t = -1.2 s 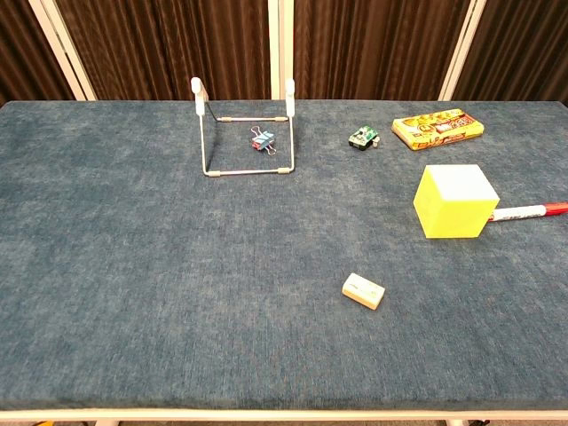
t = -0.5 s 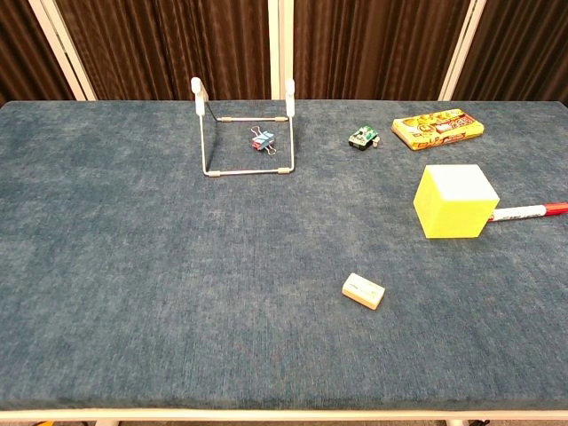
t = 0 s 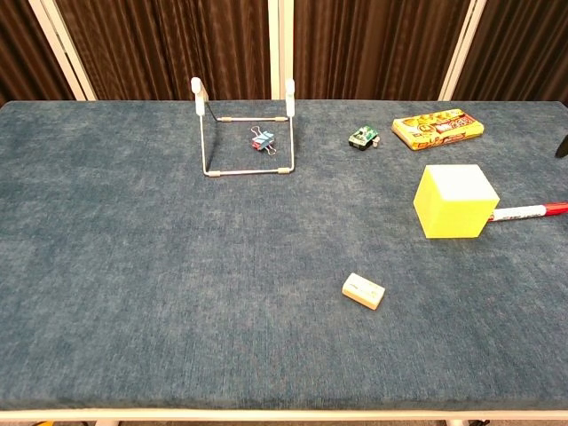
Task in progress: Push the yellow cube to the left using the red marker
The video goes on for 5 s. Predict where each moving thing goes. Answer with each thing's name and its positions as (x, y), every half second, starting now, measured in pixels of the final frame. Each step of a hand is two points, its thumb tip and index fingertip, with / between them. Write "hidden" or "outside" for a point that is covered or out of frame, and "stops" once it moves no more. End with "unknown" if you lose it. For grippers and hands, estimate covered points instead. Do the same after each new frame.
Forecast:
yellow cube: (455, 201) (455, 201) (455, 201) (454, 201) (430, 202) (370, 199) (342, 198) (308, 200) (242, 206) (189, 213) (185, 215)
red and white marker: (526, 211) (526, 211) (525, 212) (537, 201) (513, 202) (448, 203) (418, 200) (386, 195) (324, 196) (297, 201) (336, 194)
robot hand with black fingers: (566, 193)/(558, 156) (539, 220)/(518, 193) (527, 223)/(519, 208) (543, 209)/(537, 196) (518, 212)/(511, 198) (458, 212)/(451, 199) (431, 209)/(425, 195) (398, 204)/(391, 190) (337, 205)/(327, 191) (310, 209)/(300, 195) (366, 200)/(349, 172)

